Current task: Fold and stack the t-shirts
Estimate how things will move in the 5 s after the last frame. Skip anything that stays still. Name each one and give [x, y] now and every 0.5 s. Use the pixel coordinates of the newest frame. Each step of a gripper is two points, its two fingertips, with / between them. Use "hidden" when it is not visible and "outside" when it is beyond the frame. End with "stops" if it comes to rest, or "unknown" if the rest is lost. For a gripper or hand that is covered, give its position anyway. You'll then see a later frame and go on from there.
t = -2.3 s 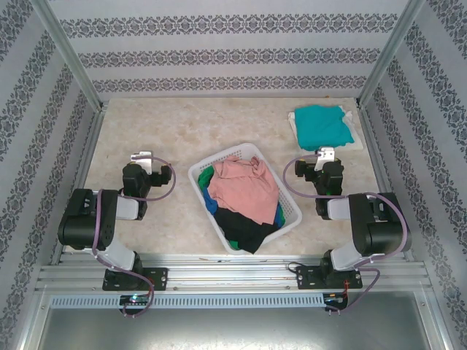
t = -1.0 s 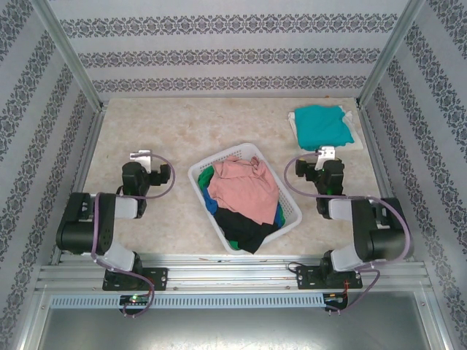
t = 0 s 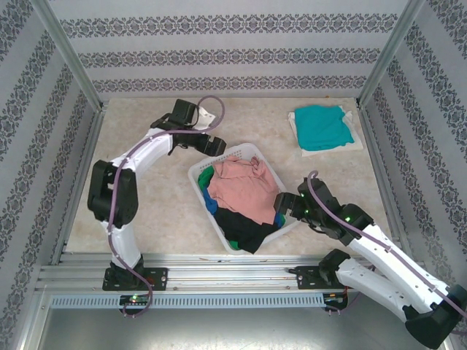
white plastic laundry basket: [244, 198] [244, 198] [238, 180] [208, 155] [190, 144] [190, 144] [196, 139] [188, 137] [186, 139] [184, 140] [177, 136]
pink printed t-shirt: [244, 187] [244, 187] [237, 170] [206, 147] [188, 137] [188, 137] [193, 131] [191, 131] [188, 131] [184, 131] [180, 127]
black t-shirt: [244, 226] [244, 226] [248, 204] [225, 173] [209, 158] [209, 158] [210, 155] [180, 159] [175, 158] [170, 156] [161, 148]
robot's left gripper: [205, 140]/[222, 148] [212, 152]/[221, 159] [212, 154]/[215, 156] [157, 141]/[161, 142] [136, 132]/[156, 134] [143, 175]/[152, 170] [162, 173]/[167, 166] [140, 150]/[148, 142] [139, 139]/[154, 131] [213, 158]/[229, 159] [204, 160]/[208, 161]
robot's right gripper: [280, 201]/[304, 209] [286, 204]/[311, 214] [286, 199]/[310, 208] [277, 189]/[300, 198] [246, 135]/[267, 137] [229, 119]/[242, 116] [234, 129]/[243, 127] [219, 158]/[232, 157] [232, 156]/[255, 156] [283, 160]/[306, 167] [284, 163]/[306, 170]

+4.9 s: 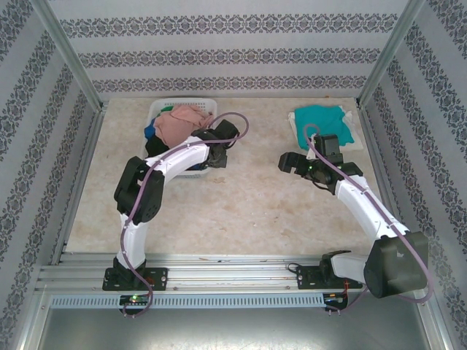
white plastic laundry basket: [180, 138] [152, 128] [121, 119] [114, 118] stops
pink printed t-shirt: [182, 128] [156, 120] [127, 111] [119, 111] [115, 112] [115, 113] [132, 108] [173, 95] [207, 87] [217, 101] [227, 114]
black t-shirt: [164, 151] [137, 140] [106, 129] [100, 127] [97, 125] [97, 125] [99, 125] [103, 123] [107, 121] stops
robot's left gripper: [208, 161]/[212, 161] [166, 148]/[169, 148] [146, 140]/[149, 141] [136, 138]/[139, 139] [127, 129]/[145, 131] [112, 111]/[135, 105] [123, 118]/[126, 116] [115, 84]/[116, 84] [192, 98]/[195, 97] [177, 149]/[194, 144] [210, 152]/[210, 152]
robot's right gripper: [283, 163]/[306, 170] [284, 162]/[307, 169] [285, 162]/[307, 169] [285, 161]/[307, 169] [284, 161]/[307, 169] [280, 162]/[302, 168] [280, 165]/[303, 169] [280, 163]/[302, 166] [274, 156]/[293, 158] [255, 175]/[273, 177] [254, 163]/[258, 163]

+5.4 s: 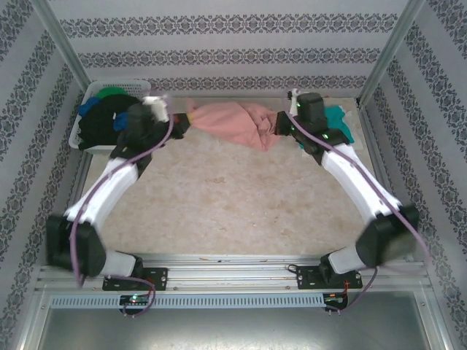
pink printed t-shirt: [235, 125] [218, 162] [215, 169] [215, 169] [215, 169] [215, 169] [213, 168] [206, 156] [218, 121] [223, 132] [228, 144]
robot's left gripper: [190, 117]/[190, 117] [157, 174]/[178, 166] [215, 157]/[229, 158] [219, 180]/[228, 181] [215, 186]/[215, 186] [195, 175]/[195, 175] [167, 147]/[167, 147] [136, 92]/[136, 92] [133, 67]/[133, 67] [167, 129]/[191, 126] [231, 168]/[248, 177]
robot's right gripper: [278, 118]/[279, 119] [272, 187]/[291, 189] [246, 166]/[259, 167] [249, 179]/[261, 181] [235, 184]/[247, 184] [236, 189]/[247, 186] [252, 162]/[252, 162] [303, 92]/[303, 92] [315, 101]/[316, 101] [316, 131]/[317, 131] [309, 146]/[319, 150]

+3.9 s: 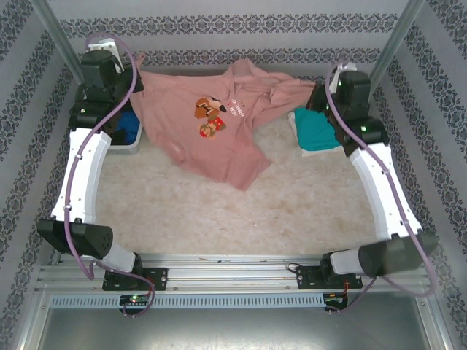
pink printed t-shirt: [217, 119] [222, 130] [227, 141] [231, 148] [231, 149] [231, 155] [231, 153] stops
robot's left gripper: [128, 68]/[128, 68] [161, 114]/[184, 110] [230, 161]/[247, 170] [242, 163]/[248, 168] [237, 166]/[247, 173] [218, 179]/[218, 179] [171, 160]/[181, 161] [167, 189]/[187, 187] [163, 194]/[183, 187] [163, 192]/[179, 185] [163, 192]/[177, 185]
robot's right gripper: [317, 89]/[318, 89] [312, 132]/[313, 132] [310, 139]/[320, 142] [296, 158]/[310, 163] [271, 157]/[283, 156] [286, 155]/[286, 155] [298, 122]/[312, 124] [291, 149]/[305, 151] [273, 119]/[284, 118] [278, 127]/[287, 126] [279, 123]/[286, 122]

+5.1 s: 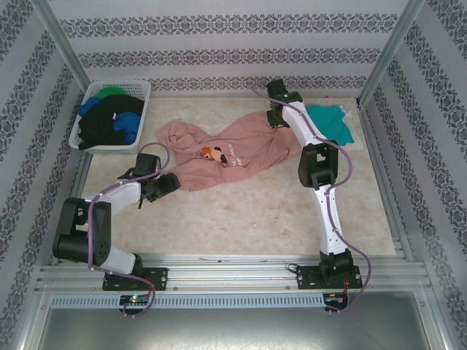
pink printed t-shirt: [230, 151] [230, 151] [230, 151] [231, 151] [232, 150] [223, 146] [222, 96] [195, 95] [201, 133] [212, 166] [216, 176]
robot's left gripper: [161, 192]/[175, 185] [159, 193]/[173, 185] [159, 190]/[173, 183] [170, 187]/[174, 185] [166, 146]/[166, 146] [123, 61]/[123, 61] [123, 18]/[123, 17] [97, 83]/[97, 83] [154, 200]/[155, 199] [150, 195]/[158, 188] [158, 184]/[168, 179]
robot's right gripper: [279, 124]/[286, 123] [284, 126]/[284, 126] [285, 120]/[286, 120] [299, 151]/[300, 151] [315, 146]/[315, 146] [325, 72]/[325, 72] [326, 28]/[327, 28] [321, 90]/[321, 90] [304, 184]/[307, 185] [295, 175]/[306, 177] [265, 136]/[273, 137]

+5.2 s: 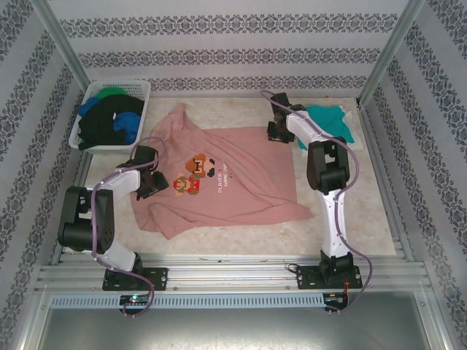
robot's left gripper: [151, 191]/[162, 186] [138, 199]/[149, 192] [147, 209]/[158, 203] [154, 210]/[155, 209] [149, 202]/[149, 202] [145, 200]/[145, 200] [145, 200]/[145, 200] [144, 197]/[145, 197] [142, 195]/[143, 195] [149, 183]/[149, 183] [148, 175]/[148, 175]
robot's right gripper: [274, 139]/[281, 140] [286, 131]/[292, 132] [288, 182]/[299, 183] [295, 205]/[307, 207] [285, 204]/[293, 205] [292, 216]/[294, 216] [293, 229]/[307, 232] [288, 226]/[296, 227] [291, 207]/[292, 207] [274, 195]/[285, 195] [279, 209]/[289, 209]

